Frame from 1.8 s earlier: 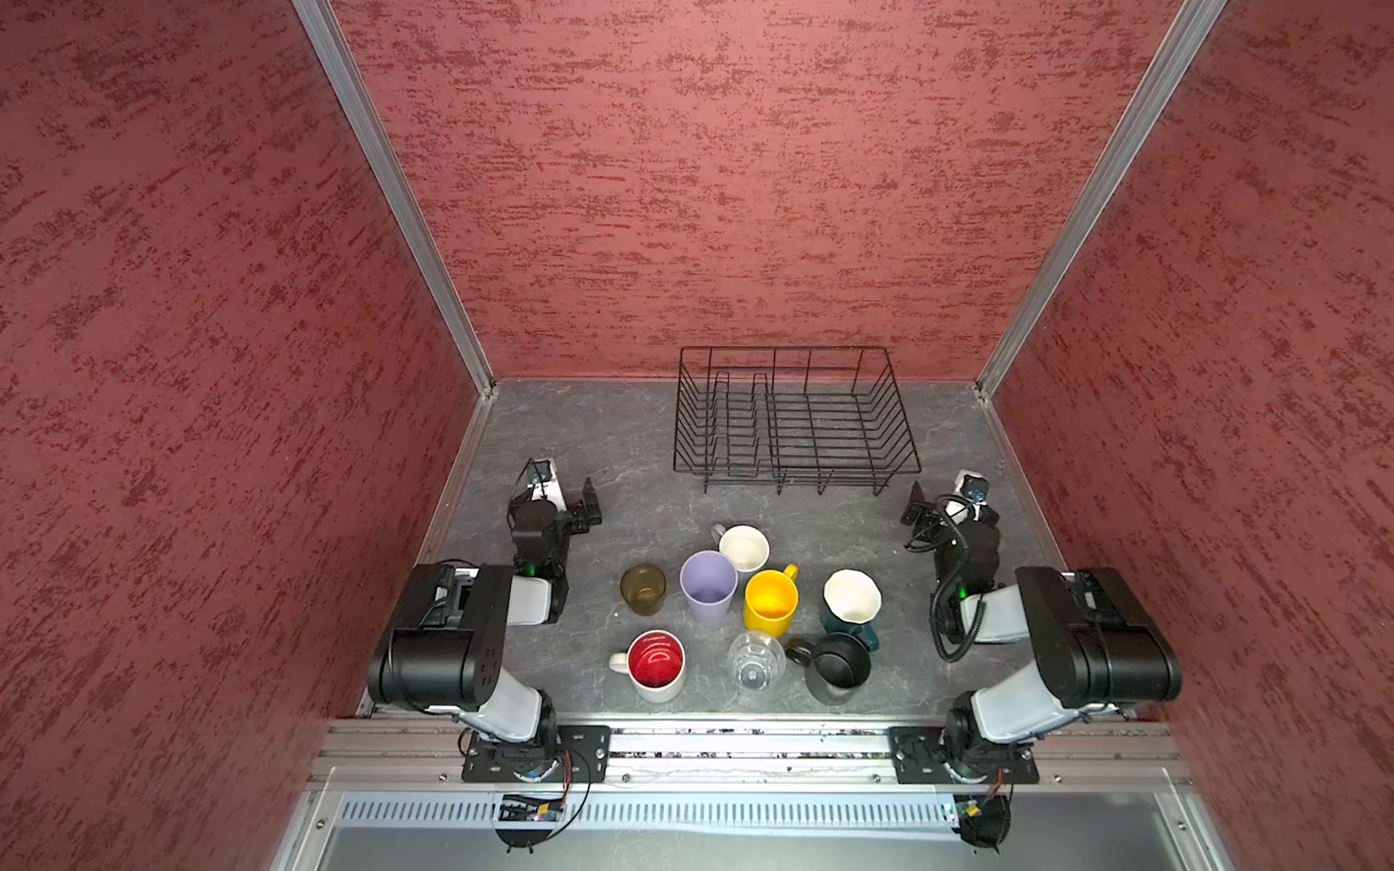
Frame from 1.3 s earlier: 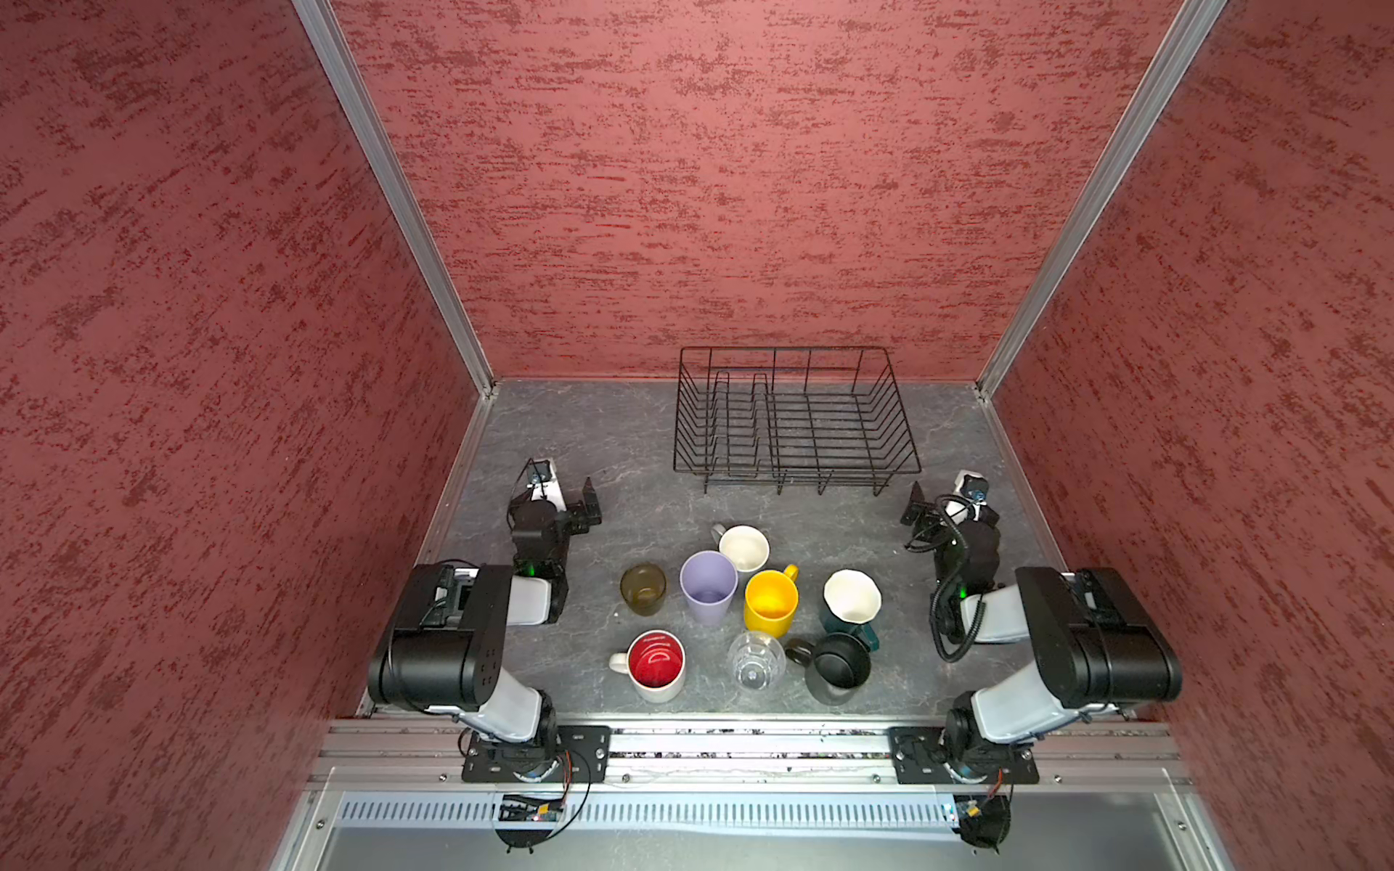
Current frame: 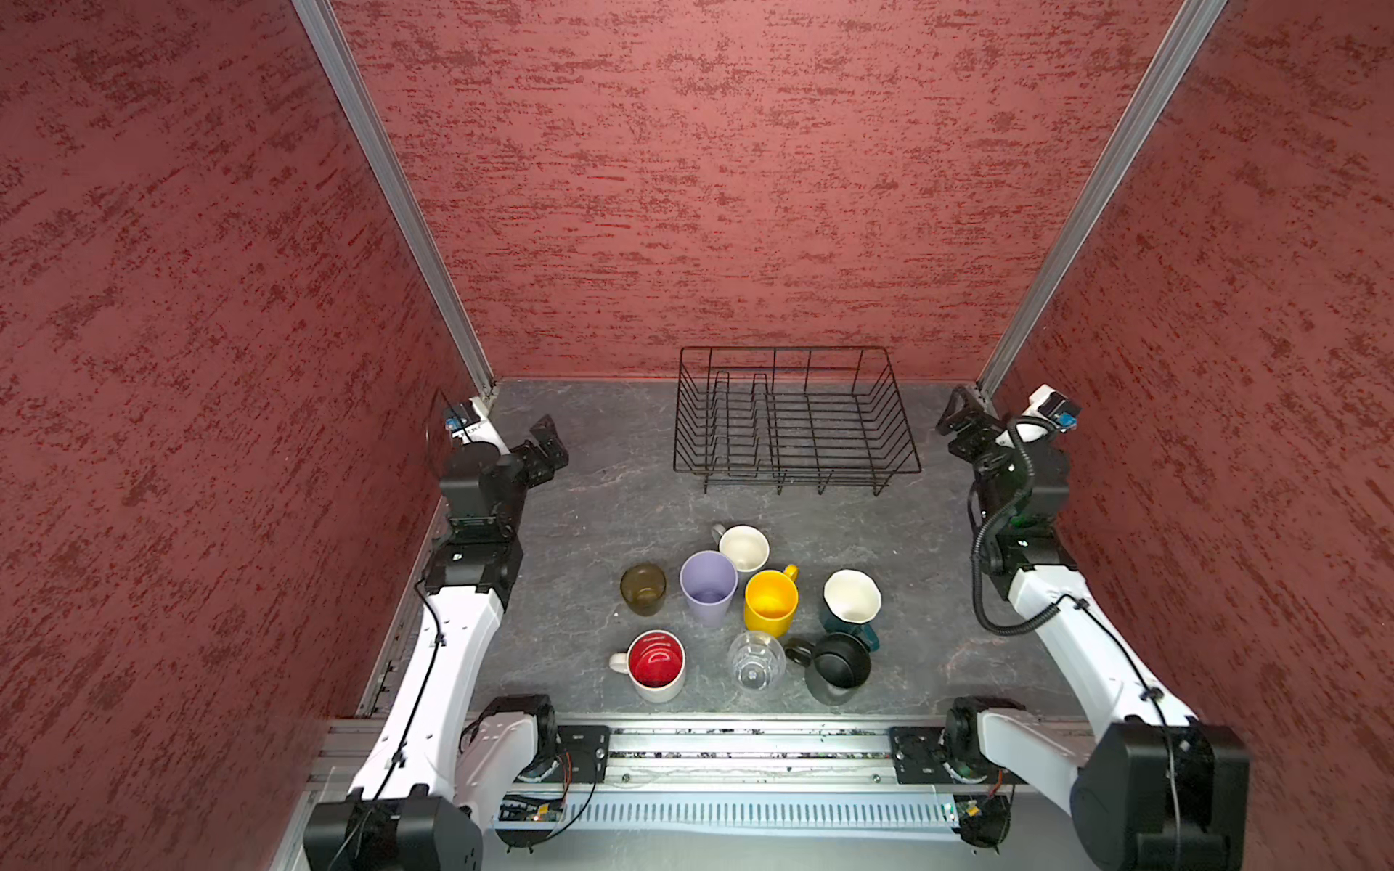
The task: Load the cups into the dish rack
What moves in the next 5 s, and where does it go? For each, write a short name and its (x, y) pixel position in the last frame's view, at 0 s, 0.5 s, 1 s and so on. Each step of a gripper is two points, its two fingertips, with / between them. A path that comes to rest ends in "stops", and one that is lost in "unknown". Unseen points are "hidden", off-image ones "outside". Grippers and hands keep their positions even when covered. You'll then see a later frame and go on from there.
amber glass tumbler: (642, 588) (642, 588) (642, 588) (642, 588) (641, 580) (607, 540) (627, 457) (673, 445) (708, 447) stops
robot's left gripper: (495, 444)/(549, 420) (564, 561)/(603, 536) (584, 602)/(619, 583) (598, 595)/(630, 578) (620, 592)/(624, 590) (595, 566)/(597, 564) (611, 465)/(612, 463) (676, 457)/(676, 455) (693, 458)/(693, 457) stops
robot's right gripper: (956, 389)/(1001, 415) (922, 433)/(966, 459) (910, 441)/(952, 466) (910, 445)/(952, 470) (909, 449)/(951, 474) (906, 449)/(946, 474) (885, 438)/(919, 456) (821, 449)/(832, 428) (759, 450)/(763, 428) (730, 452)/(731, 432) (717, 447)/(718, 433)

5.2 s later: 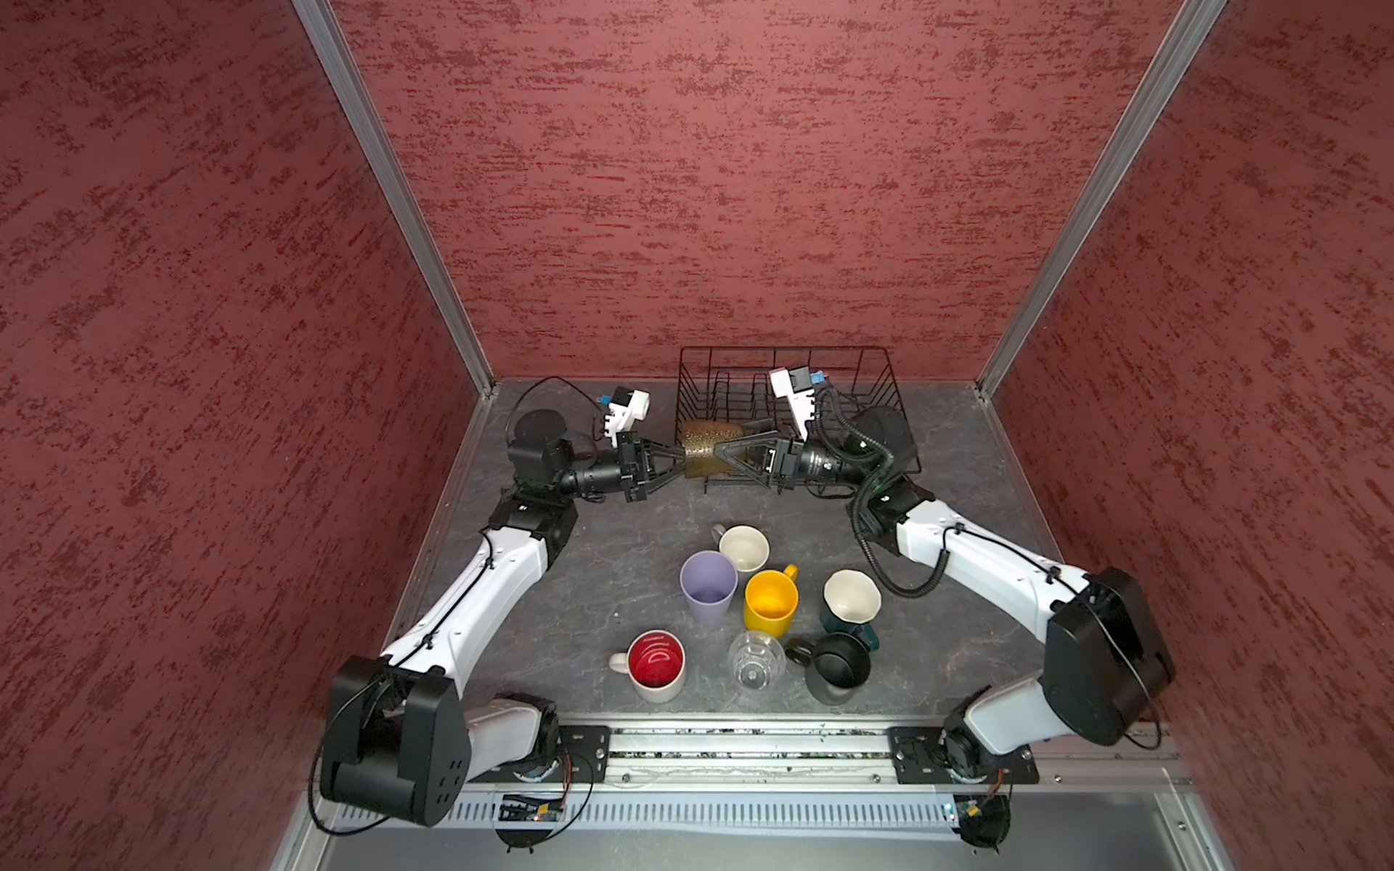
amber glass tumbler: (712, 449) (713, 441) (723, 417) (750, 387) (807, 355) (844, 371) (850, 376) (852, 390) stops
robot's left gripper: (698, 460)/(698, 458) (694, 459)/(694, 455) (675, 462)/(678, 442) (603, 451)/(610, 423) (555, 460)/(574, 428) (538, 461)/(560, 430) (533, 457)/(557, 425) (533, 457)/(557, 425) (535, 463)/(558, 430) (535, 469)/(559, 436) (546, 511)/(568, 472)
robot's right gripper: (716, 447)/(716, 434) (713, 443)/(713, 432) (717, 424)/(724, 415) (745, 382)/(767, 374) (806, 346)/(838, 347) (842, 361)/(874, 363) (843, 364)/(872, 365) (846, 381)/(875, 382) (851, 382)/(879, 383) (846, 380)/(884, 381) (846, 331)/(892, 338)

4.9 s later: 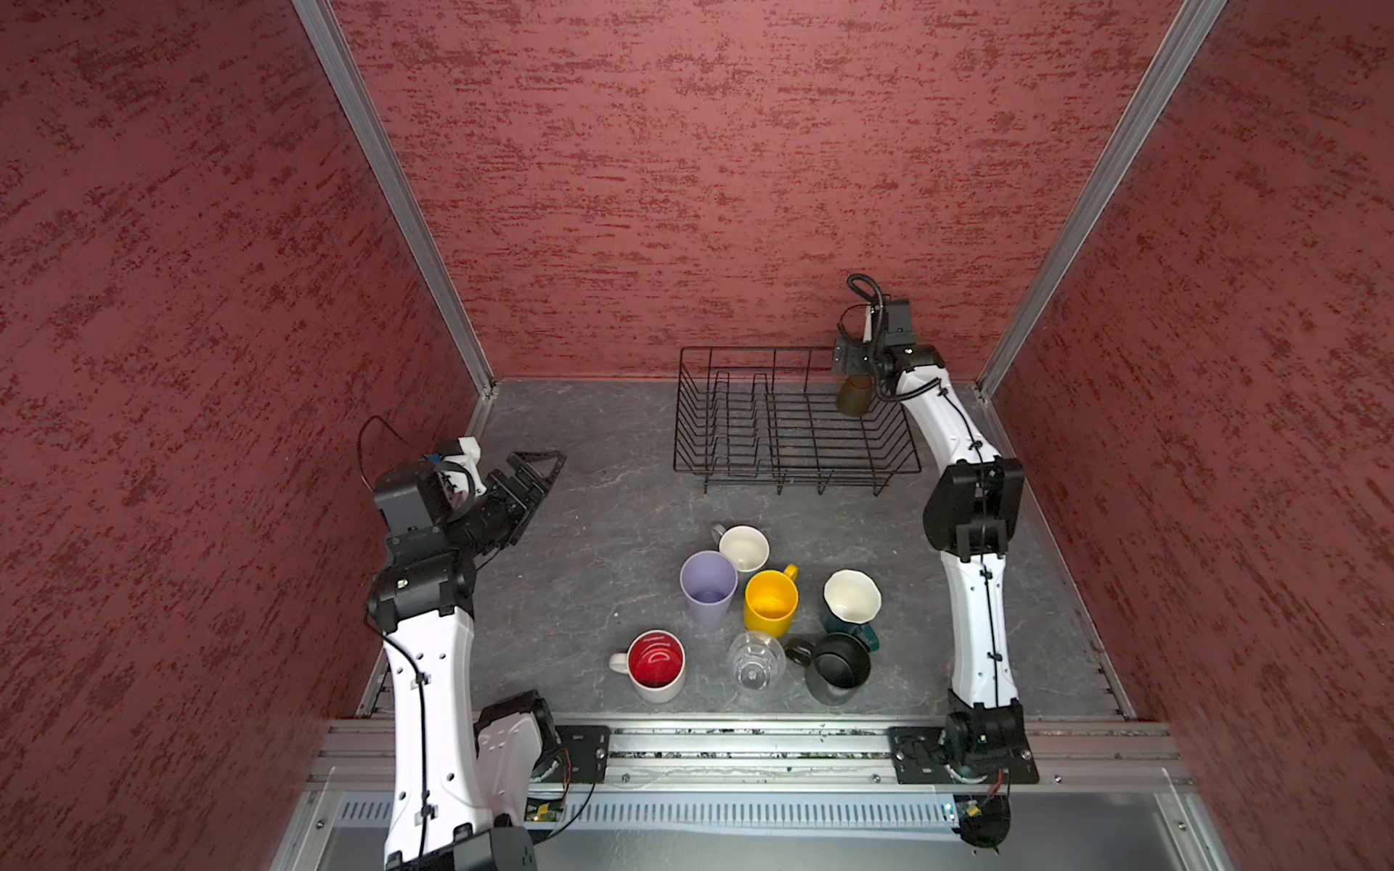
white mug with red interior: (654, 664) (654, 664) (654, 664) (654, 664) (654, 664) (654, 664) (660, 662) (666, 654) (654, 651) (626, 579) (631, 488)
robot's left gripper: (540, 495)/(563, 457) (591, 571)/(624, 544) (607, 612)/(642, 601) (620, 623)/(650, 620) (622, 637)/(652, 637) (622, 640)/(651, 640) (627, 651)/(653, 650) (641, 654)/(650, 653) (628, 654)/(633, 654) (590, 592)/(594, 590) (605, 493)/(608, 491)
robot's right gripper: (843, 350)/(889, 355) (838, 325)/(885, 332) (837, 366)/(882, 375) (836, 380)/(880, 389) (837, 380)/(881, 390) (844, 376)/(889, 385) (846, 374)/(891, 383) (851, 372)/(897, 381) (850, 374)/(894, 384) (845, 374)/(888, 384) (821, 381)/(844, 385)

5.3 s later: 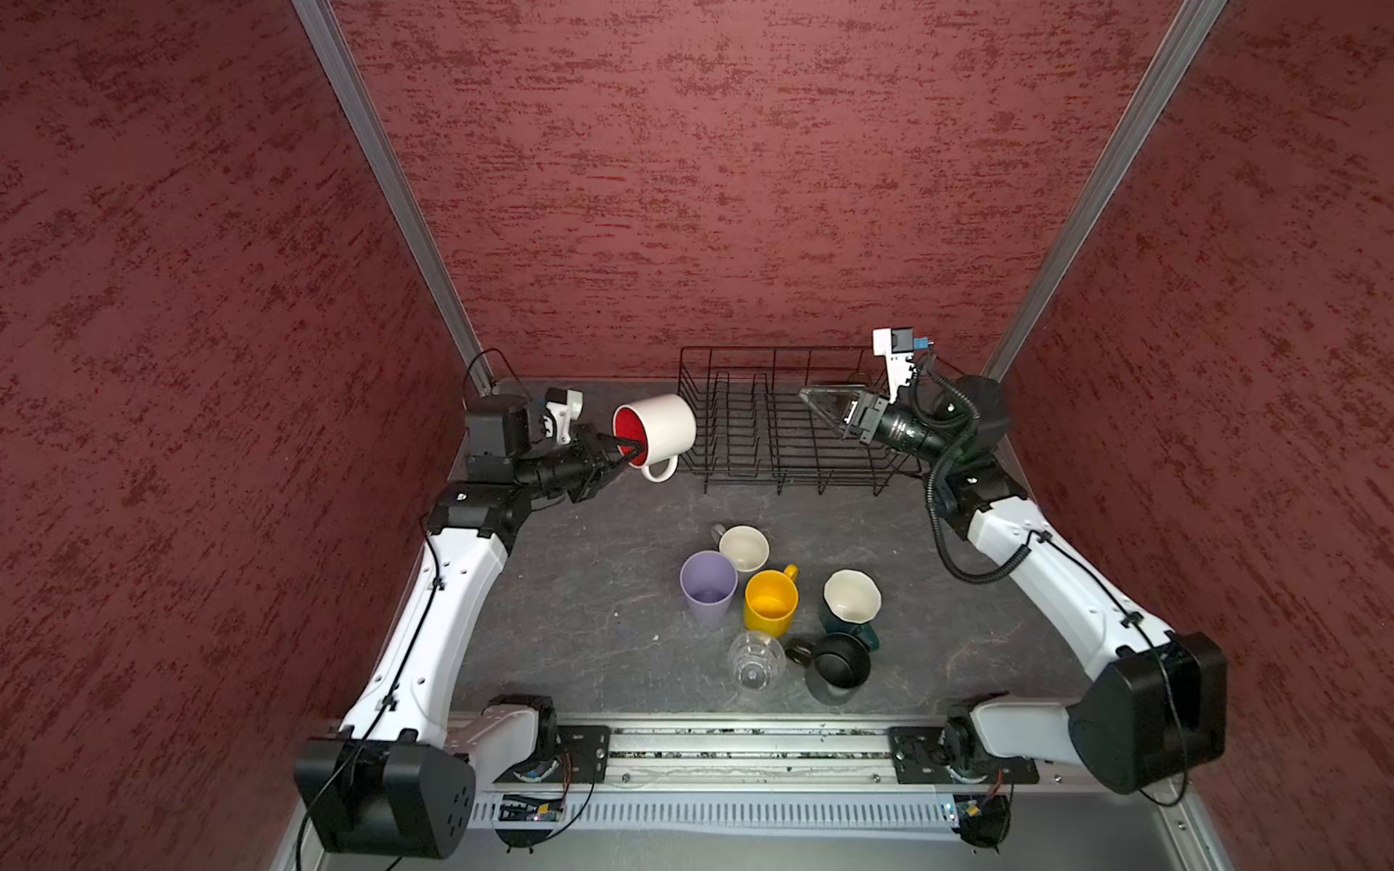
white mug with red interior: (656, 431) (708, 418) (718, 418) (723, 418) (723, 418) (725, 418) (726, 416) (727, 415) (756, 407) (819, 392) (845, 392)
robot's left gripper: (641, 450)/(642, 447) (694, 433)/(695, 431) (709, 432)/(710, 430) (711, 430)/(712, 428) (713, 431)/(713, 429) (713, 431)/(714, 429) (717, 426)/(718, 423) (709, 426)/(715, 408) (694, 428)/(705, 399) (634, 409)/(659, 386) (587, 407)/(629, 396)
robot's right gripper: (800, 392)/(808, 387) (752, 411)/(752, 404) (733, 411)/(731, 405) (725, 408)/(722, 402) (717, 411)/(715, 405) (713, 412)/(714, 408) (716, 406)/(722, 402) (715, 404)/(726, 404) (737, 394)/(754, 397) (813, 374)/(844, 384) (823, 380)/(863, 388)

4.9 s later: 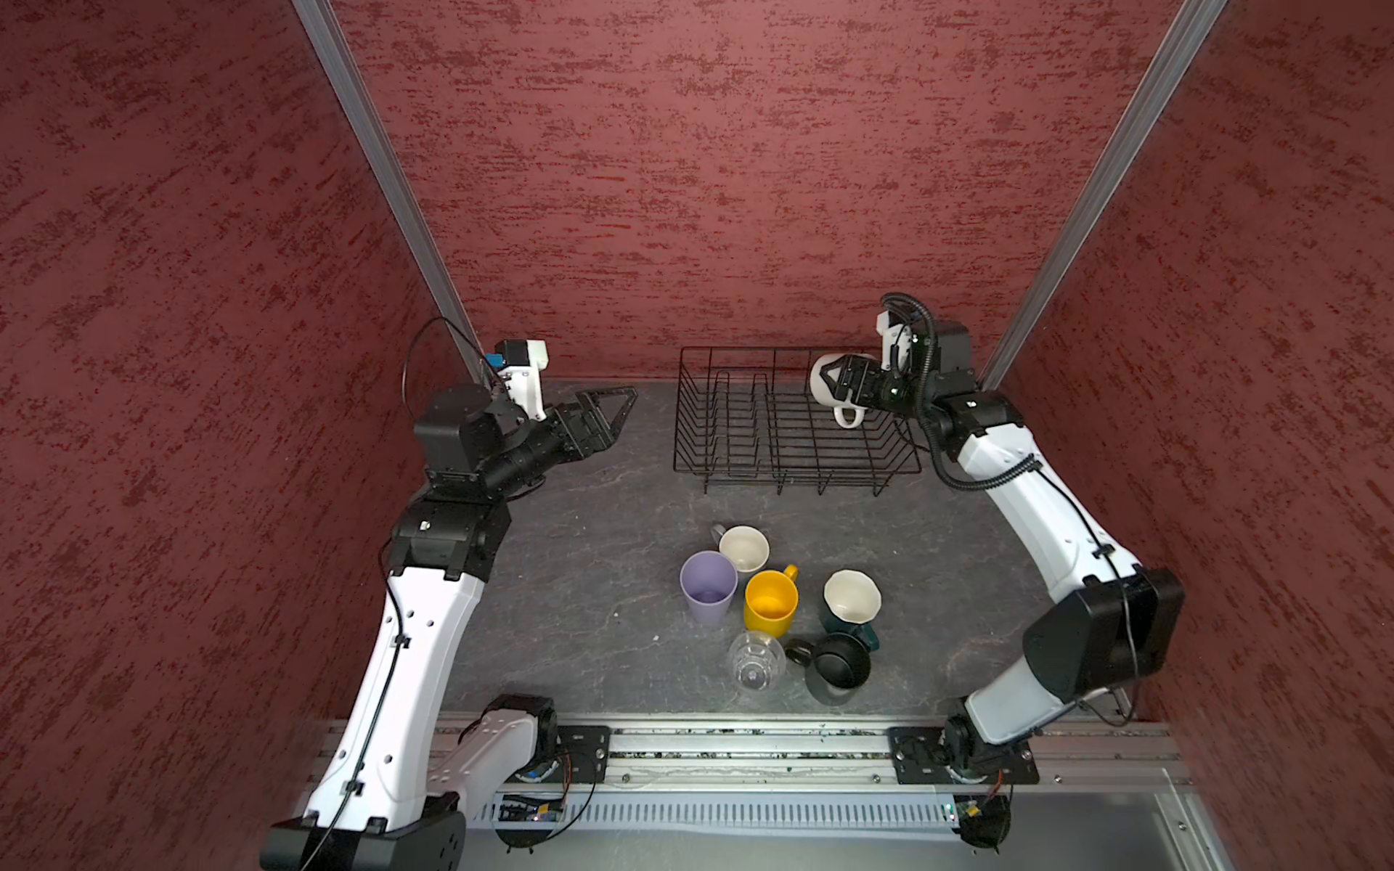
white mug with red interior: (843, 385) (850, 407) (856, 410) stops
robot's left gripper: (593, 404)/(633, 393) (581, 411)/(625, 400) (575, 414)/(620, 403) (575, 418)/(619, 407) (575, 421)/(619, 408) (575, 423)/(619, 409) (577, 425)/(621, 412) stops
robot's right gripper: (824, 370)/(863, 380) (833, 393)/(875, 398) (840, 404)/(881, 408) (847, 403)/(887, 406) (845, 408)/(885, 410) (847, 407)/(887, 409) (846, 395)/(891, 397) (850, 374)/(897, 378) (859, 372)/(905, 380) (863, 478)/(907, 486) (866, 567)/(901, 576)

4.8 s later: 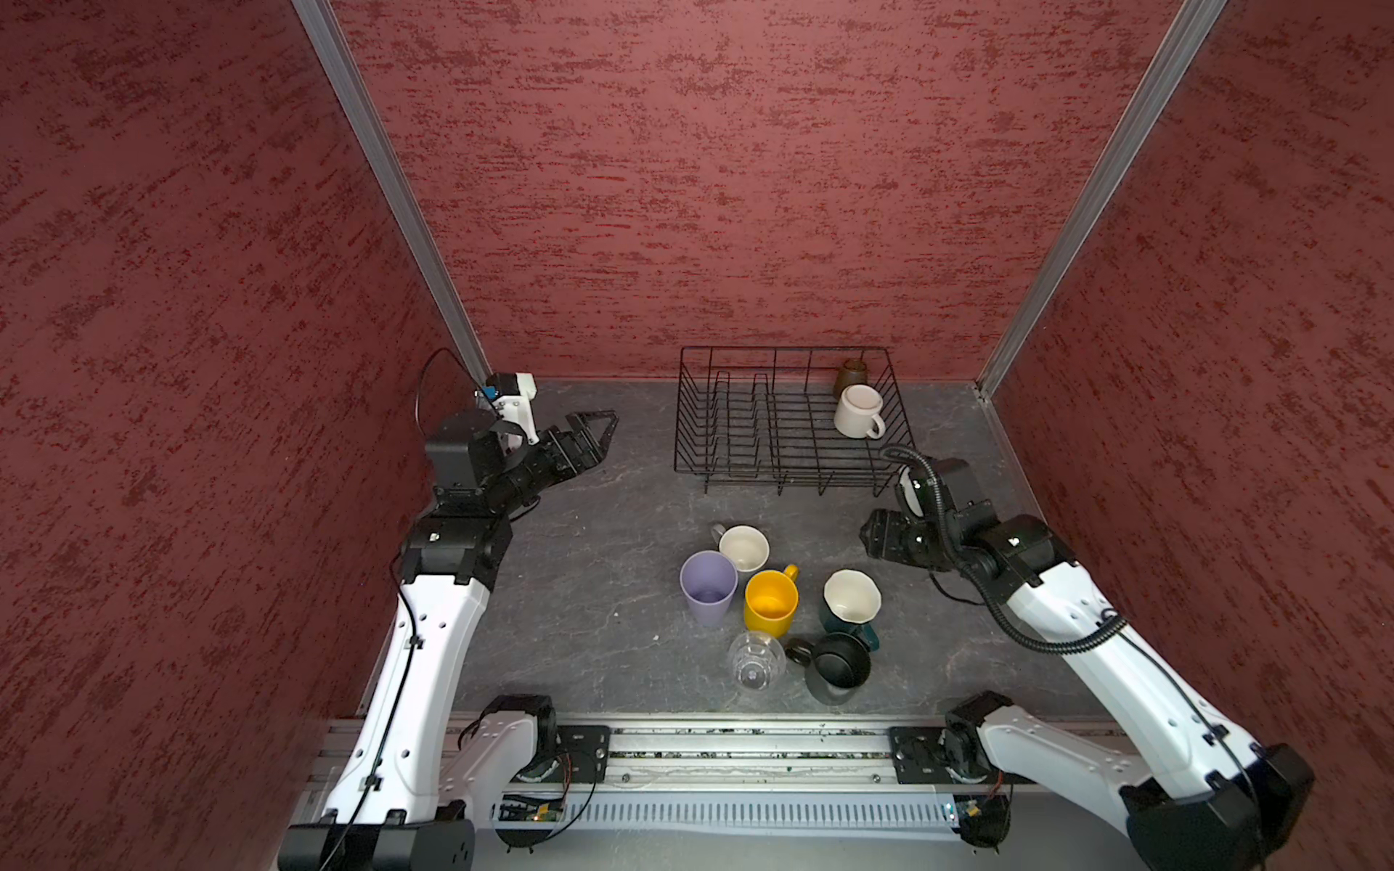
teal mug with white interior: (852, 605) (852, 605) (852, 605) (850, 603) (852, 588) (851, 539) (829, 496) (796, 469) (770, 453) (762, 458) (755, 464)
robot's left gripper: (574, 435)/(615, 416) (572, 434)/(611, 415) (572, 438)/(610, 418) (570, 439)/(606, 418) (566, 437)/(602, 416) (571, 437)/(602, 414) (611, 431)/(625, 417) (661, 432)/(684, 467) (692, 433)/(707, 487) (718, 437)/(722, 497) (717, 431)/(726, 489)
robot's right gripper: (861, 534)/(899, 542) (860, 588)/(891, 597) (862, 608)/(886, 615) (865, 602)/(875, 605) (870, 591)/(874, 592) (883, 530)/(887, 531) (822, 491)/(826, 492) (814, 448)/(816, 449) (793, 453)/(794, 454) (784, 460)/(785, 461) (777, 466)/(778, 466)

